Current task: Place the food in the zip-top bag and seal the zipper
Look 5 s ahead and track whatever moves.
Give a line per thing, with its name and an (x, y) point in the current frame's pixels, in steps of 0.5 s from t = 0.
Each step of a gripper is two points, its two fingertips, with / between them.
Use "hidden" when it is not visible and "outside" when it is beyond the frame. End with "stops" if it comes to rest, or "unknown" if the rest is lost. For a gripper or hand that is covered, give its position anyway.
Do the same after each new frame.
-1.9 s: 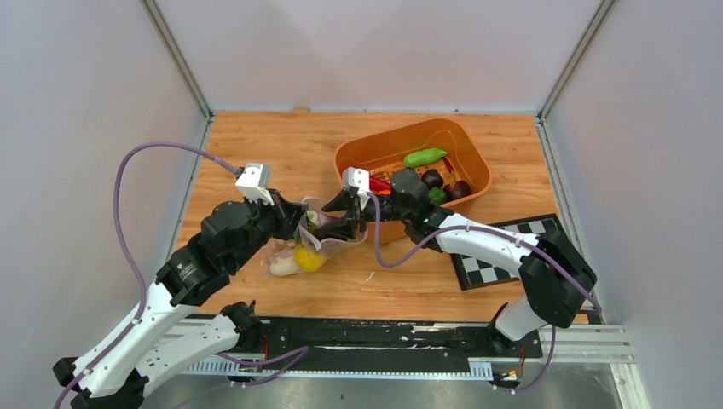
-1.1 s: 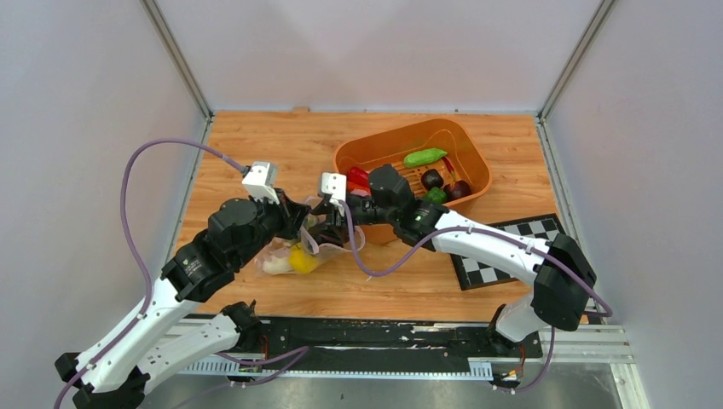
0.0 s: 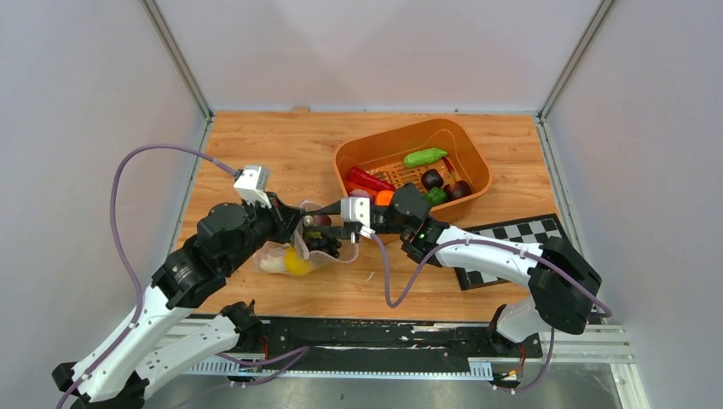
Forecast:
purple eggplant: (321, 224) (321, 224) (322, 225) (317, 233) (309, 239) (319, 231) stops
robot's right gripper: (304, 224)/(305, 215) (313, 229)/(313, 220) (312, 230)/(313, 207) (316, 231)/(316, 229) (308, 238)/(308, 235) (329, 232)/(333, 207) (378, 164)/(404, 154) (424, 149)/(444, 157) (431, 144)/(445, 157) (428, 148)/(441, 162) (429, 150)/(436, 157)

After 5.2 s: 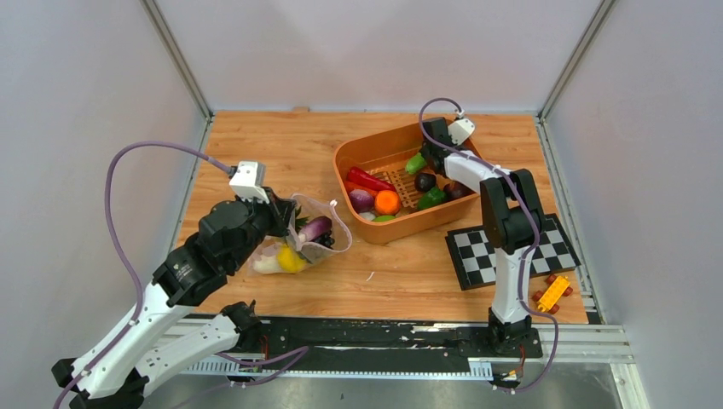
light green cucumber: (421, 159) (407, 174) (403, 178) (401, 178) (400, 176) (400, 167) (375, 173) (338, 222) (328, 225) stops
robot's right gripper: (429, 151)/(433, 154) (406, 160)/(413, 162) (397, 166)/(411, 166) (393, 168)/(404, 167) (392, 165)/(402, 165) (391, 154)/(400, 153) (362, 167)/(368, 159) (331, 225)/(331, 211) (312, 226)/(315, 213) (303, 231)/(309, 210) (315, 231)/(323, 201)

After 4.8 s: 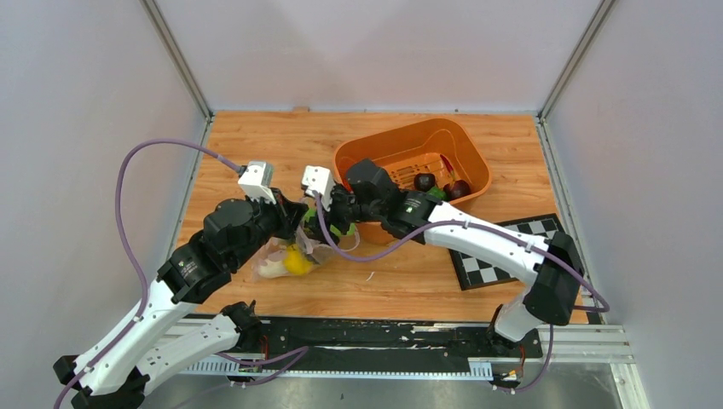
robot's right gripper: (308, 234)/(315, 206) (339, 224)/(347, 198) (352, 244)/(356, 222) (352, 242)/(354, 231) (354, 231)/(355, 226) (346, 239)/(351, 216) (346, 241)/(349, 224) (348, 238)/(350, 227) (348, 233)/(351, 222) (328, 231)/(335, 214) (325, 233)/(329, 222)

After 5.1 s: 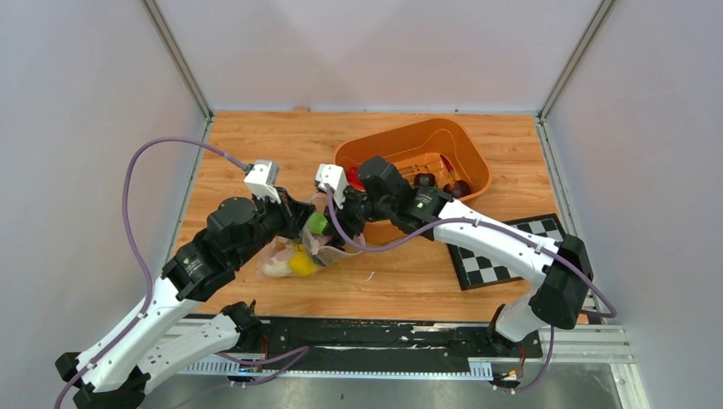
clear zip-top bag: (310, 241) (307, 242) (309, 242) (311, 243) (315, 243) (314, 245) (314, 245) (312, 244) (304, 241) (295, 241) (292, 242)
purple eggplant: (322, 240) (321, 241) (323, 241) (325, 241) (329, 239) (328, 237) (328, 237) (325, 235) (316, 234) (304, 237) (303, 240)
light green cucumber: (324, 223) (320, 225) (320, 226) (315, 228) (315, 227) (313, 227) (312, 228) (308, 228) (293, 231) (273, 239) (263, 246)
robot's left gripper: (314, 206)/(314, 206) (313, 207)/(313, 207) (313, 207)/(313, 207) (316, 208)/(316, 208) (320, 209)/(320, 209) (316, 207)/(316, 207) (315, 207)/(315, 207) (314, 208)/(314, 208) (300, 205)/(300, 205) (268, 208)/(268, 208) (283, 209)/(283, 209)
robot's right gripper: (324, 232)/(328, 221) (316, 233)/(321, 220) (324, 234)/(326, 224) (321, 235)/(322, 225) (317, 230)/(320, 220) (321, 230)/(323, 219) (319, 229)/(321, 222) (319, 233)/(322, 221) (343, 209)/(351, 193) (334, 215)/(340, 207) (335, 199)/(344, 191)

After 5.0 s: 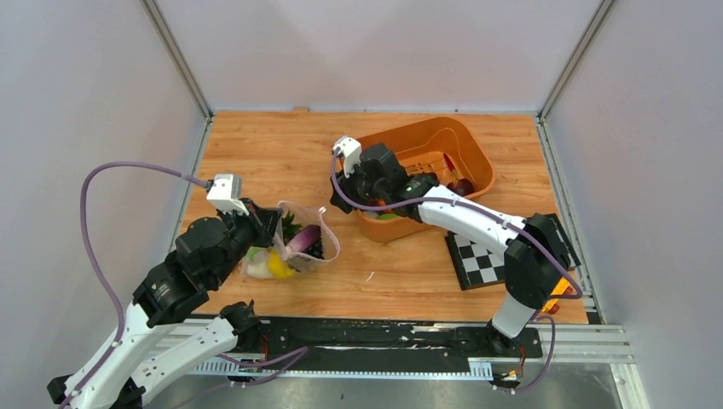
clear zip-top bag: (291, 242) (307, 243) (320, 265) (327, 254) (325, 252) (322, 250) (327, 245) (336, 238) (342, 234) stops
purple eggplant: (303, 240) (318, 245) (308, 270) (333, 260) (331, 258) (327, 257) (336, 246) (347, 234) (350, 229) stops
light green cucumber: (262, 246) (279, 249) (316, 242) (316, 240) (312, 241) (307, 242) (306, 244) (309, 241) (312, 240) (308, 243) (305, 244)
robot's left gripper: (282, 209)/(282, 209) (299, 209)/(299, 209) (312, 220)/(312, 220) (321, 220)/(321, 220) (323, 219)/(323, 219) (314, 213)/(314, 213) (296, 203)/(318, 214) (303, 216)/(325, 240) (322, 238)/(340, 268) (331, 239)/(354, 267) (334, 239)/(356, 260)
robot's right gripper: (334, 200)/(343, 192) (356, 217)/(366, 200) (367, 252)/(367, 226) (364, 261)/(360, 237) (357, 250)/(356, 241) (356, 244)/(356, 242) (357, 227)/(357, 227) (363, 203)/(364, 203) (365, 200)/(365, 199) stops

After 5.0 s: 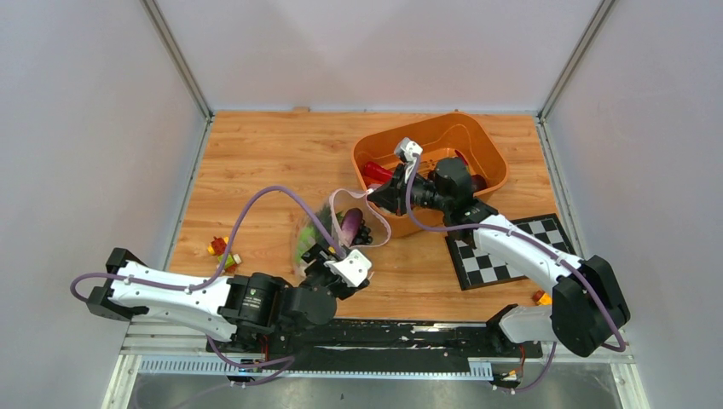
clear zip-top bag: (339, 233) (336, 232) (332, 231) (334, 237) (343, 242) (356, 242) (360, 241) (360, 239) stops
purple eggplant: (350, 226) (346, 223) (337, 217) (349, 225) (354, 235) (368, 238) (375, 228) (376, 226) (376, 226) (375, 220) (376, 217)
light green cucumber: (305, 244) (311, 246) (331, 249) (348, 262) (348, 261) (361, 271) (368, 266) (368, 265) (367, 265) (366, 260) (371, 259)
robot's left gripper: (334, 238)/(357, 260) (340, 249)/(341, 250) (316, 237)/(316, 237) (286, 225)/(286, 225) (295, 229)/(295, 229) (306, 214)/(306, 214) (306, 214)/(306, 214) (312, 209)/(312, 209) (312, 207)/(312, 207) (302, 204)/(302, 204) (295, 204)/(311, 209)
robot's right gripper: (367, 196)/(367, 196) (366, 196)/(366, 196) (370, 198)/(370, 197) (385, 200)/(385, 200) (398, 226)/(398, 226) (407, 230)/(407, 230) (413, 206)/(413, 206) (410, 204)/(410, 202) (408, 207)/(408, 206) (407, 196)/(407, 196) (406, 192)/(406, 192)

